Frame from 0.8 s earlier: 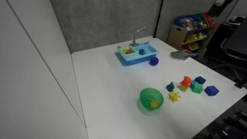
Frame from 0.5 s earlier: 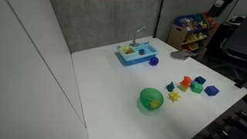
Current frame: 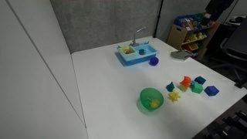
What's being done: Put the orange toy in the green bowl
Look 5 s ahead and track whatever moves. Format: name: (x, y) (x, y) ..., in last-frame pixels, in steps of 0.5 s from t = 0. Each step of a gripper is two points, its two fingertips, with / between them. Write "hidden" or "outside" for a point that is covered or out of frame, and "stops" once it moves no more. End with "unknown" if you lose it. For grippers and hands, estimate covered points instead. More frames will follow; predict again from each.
orange toy: (186, 82) (186, 82) (186, 82) (186, 82) (186, 82) (186, 82) (186, 82) (186, 82) (186, 82) (186, 81) (181, 77)
gripper: (214, 22)/(204, 26) (209, 37)/(197, 43) (207, 55)/(196, 60) (207, 67)/(196, 71) (208, 69)/(196, 73) (207, 70)/(195, 73) (201, 72)/(191, 76) (198, 74)/(188, 78) (194, 77)/(185, 81) (191, 81)/(187, 83) (186, 76)/(183, 77)

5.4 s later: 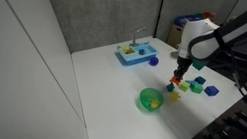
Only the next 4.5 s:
orange toy: (176, 80) (172, 86) (171, 86) (165, 88) (159, 91) (152, 94) (150, 95) stops
gripper: (180, 78)/(178, 80) (176, 85)/(174, 87) (176, 85)/(174, 87) (170, 86)/(169, 88) (164, 90)/(162, 93) (160, 86)/(155, 95) (163, 78)/(157, 87) (175, 65)/(166, 71) (196, 53)/(183, 58) (219, 38)/(203, 42)

